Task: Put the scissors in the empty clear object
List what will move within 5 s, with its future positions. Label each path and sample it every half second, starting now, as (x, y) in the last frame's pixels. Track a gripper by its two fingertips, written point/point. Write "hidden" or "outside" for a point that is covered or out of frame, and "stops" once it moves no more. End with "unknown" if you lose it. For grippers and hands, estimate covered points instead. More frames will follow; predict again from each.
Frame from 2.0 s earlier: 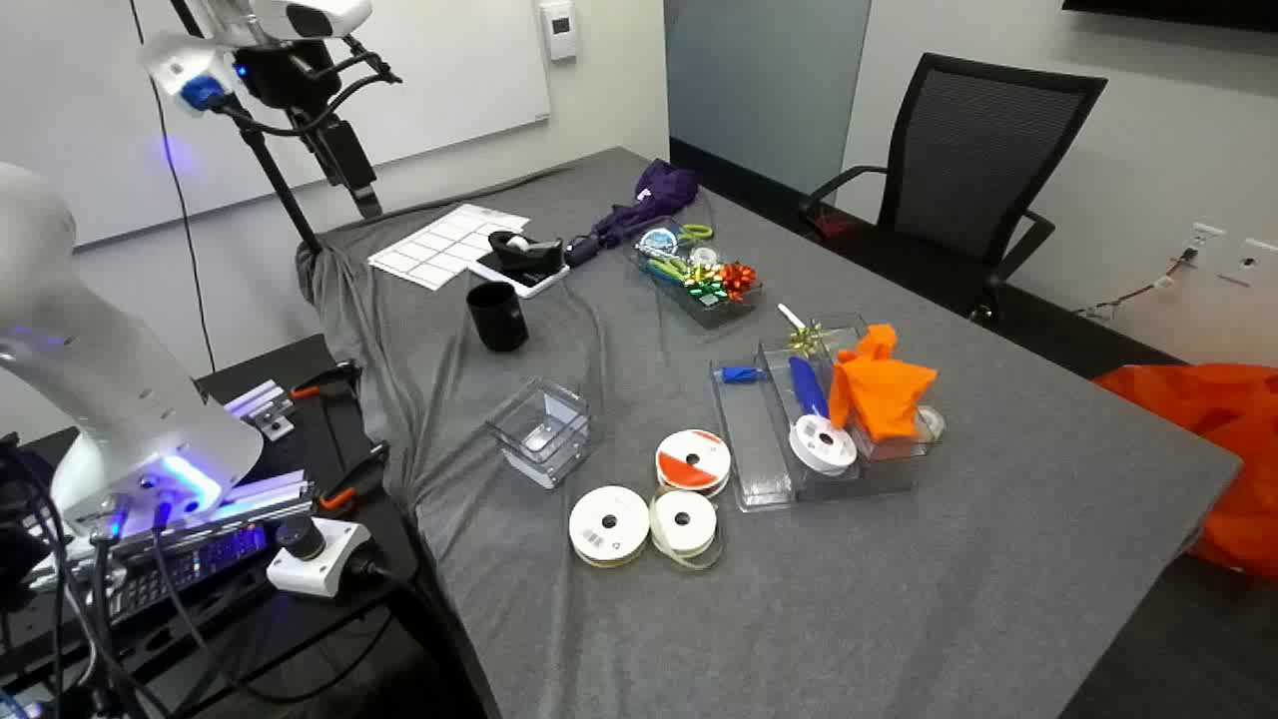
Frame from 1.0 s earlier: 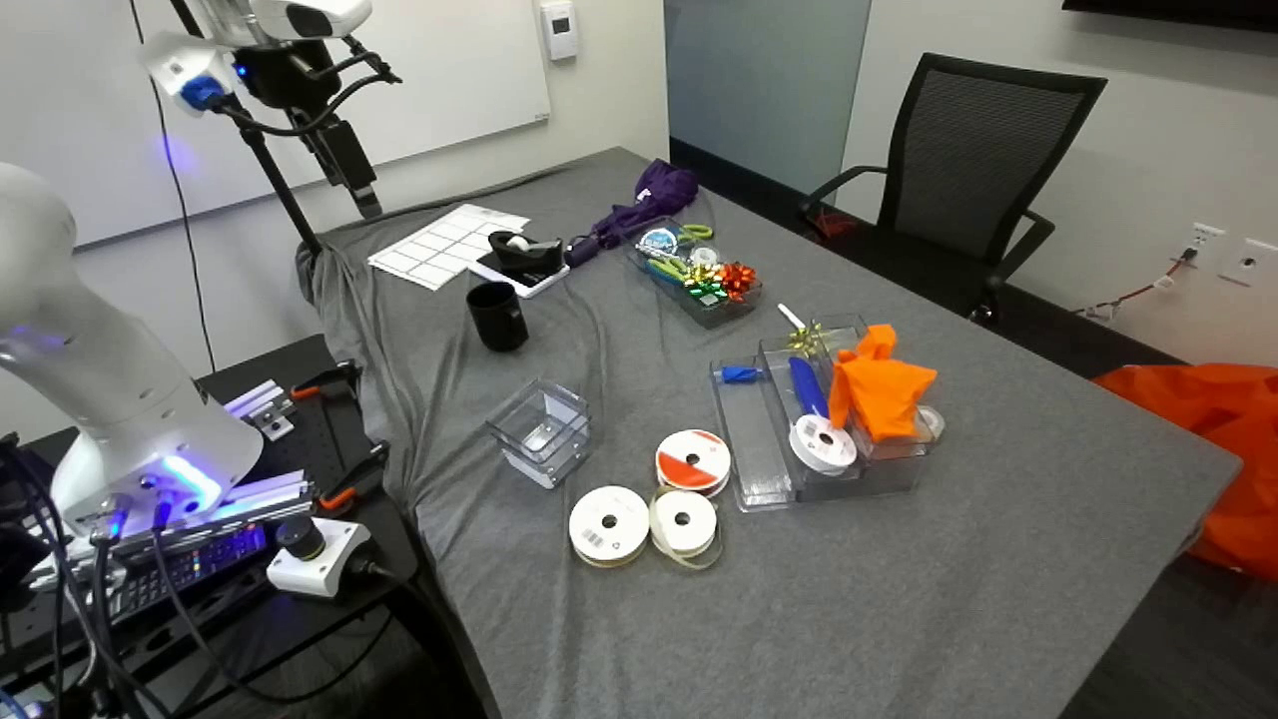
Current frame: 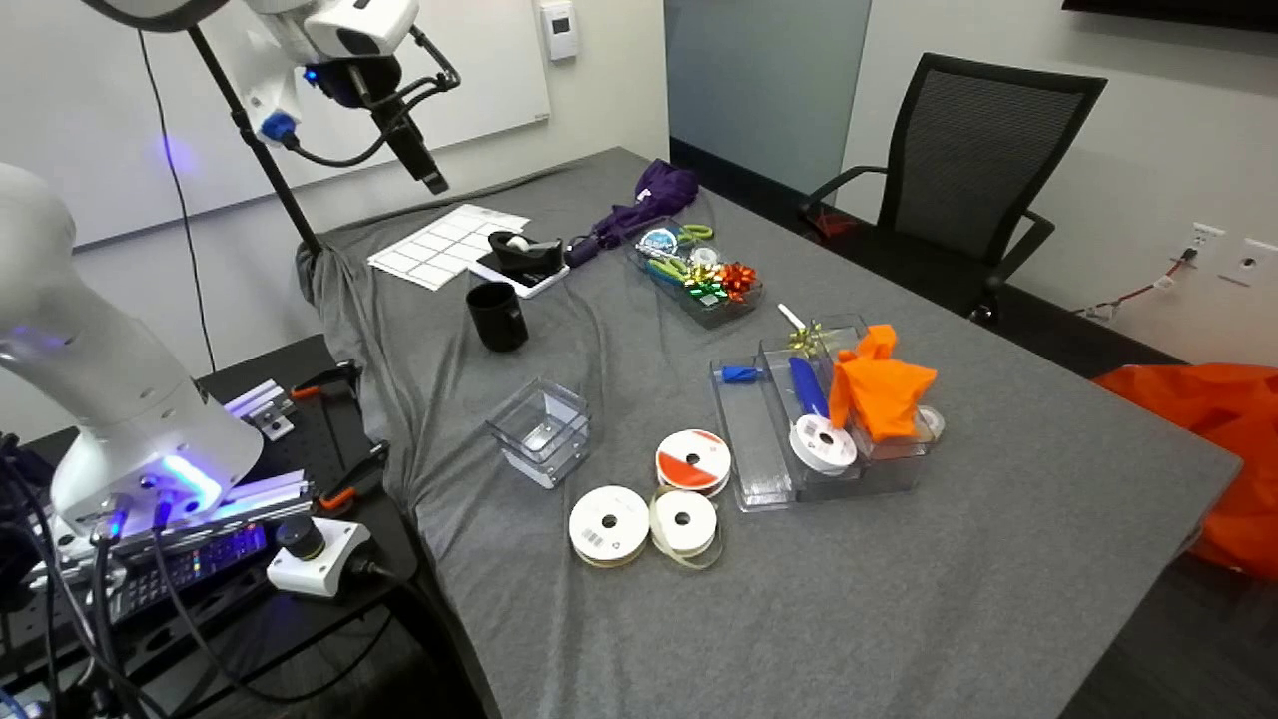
gripper: (441, 187)/(417, 145) (504, 177)/(498, 123) (570, 170)/(579, 112) (608, 197)/(621, 142) (610, 191)/(624, 135) (644, 197)/(666, 141) (674, 258)/(699, 211) (663, 299)/(689, 256) (657, 289)/(680, 247) (655, 281)/(675, 243) (667, 270)/(675, 255)

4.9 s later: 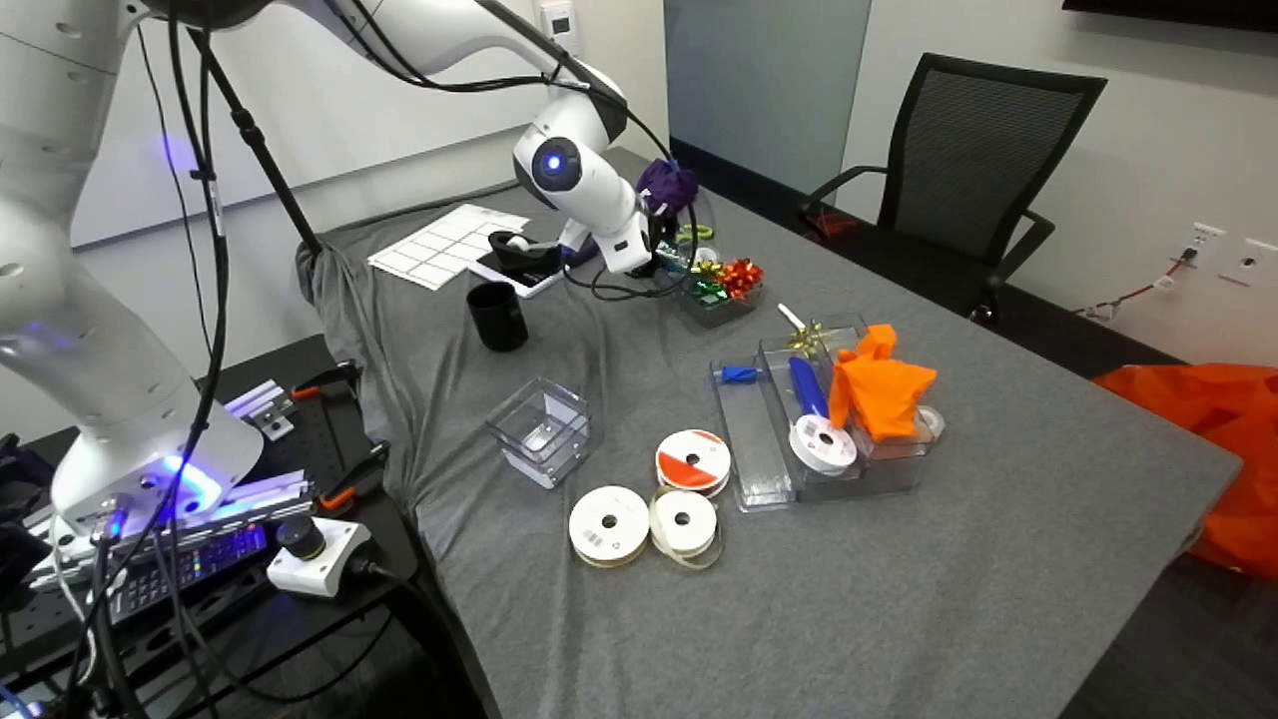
blue and green scissors: (687, 280) (697, 278) (695, 278) (686, 261) (670, 235) (658, 225) (694, 309) (699, 382) (713, 357) (726, 348) (734, 367)
red gift bow: (739, 278) (743, 276) (745, 276) (748, 274) (768, 278) (783, 284) stops
gripper: (665, 272)/(674, 253) (678, 270)/(682, 263) (680, 267)/(683, 260) (670, 254)/(674, 248) (644, 223)/(649, 216) (637, 213)/(643, 206) (666, 279)/(673, 272) (684, 365)/(692, 360) (699, 335)/(708, 331) (714, 317)/(722, 312) (721, 339)/(730, 335)

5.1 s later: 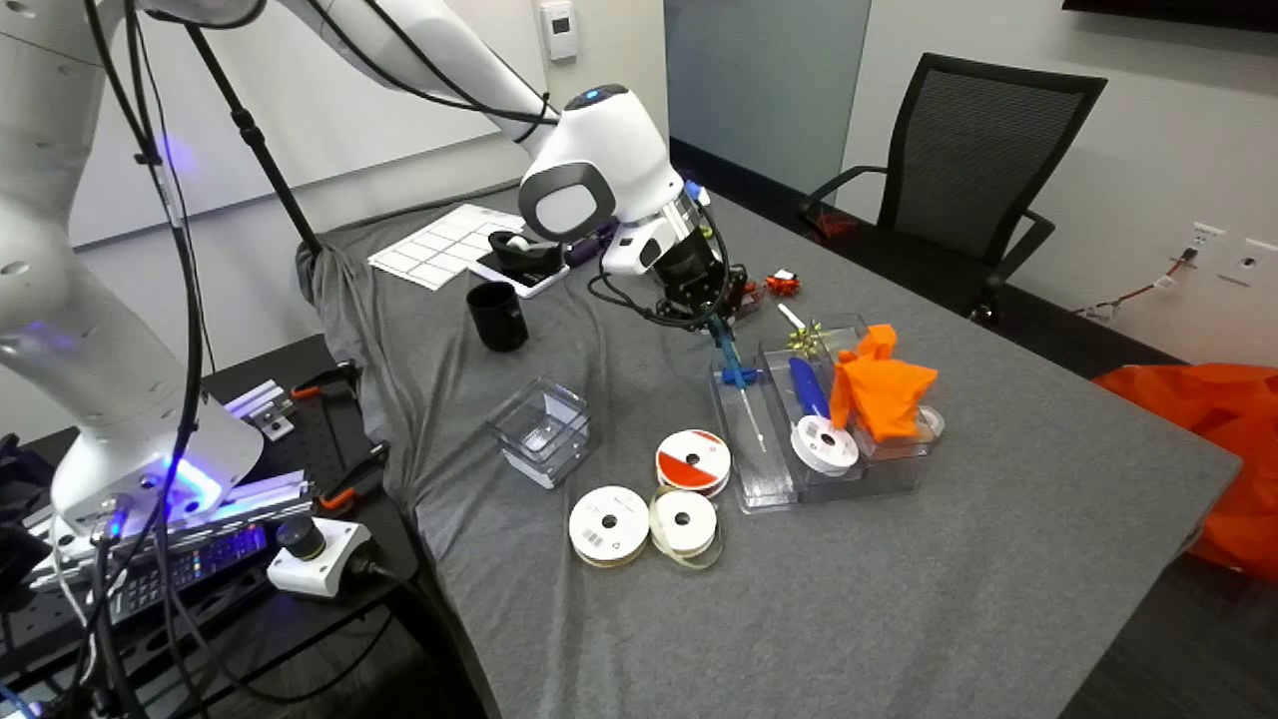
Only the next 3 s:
blue and green scissors: (735, 369) (746, 386) (754, 388) stops
gripper: (723, 341)/(731, 337) (734, 356)/(743, 352) (743, 365)/(751, 361) (746, 358)/(774, 340) (734, 353)/(782, 316) (710, 315)/(752, 272) (671, 297)/(715, 256)

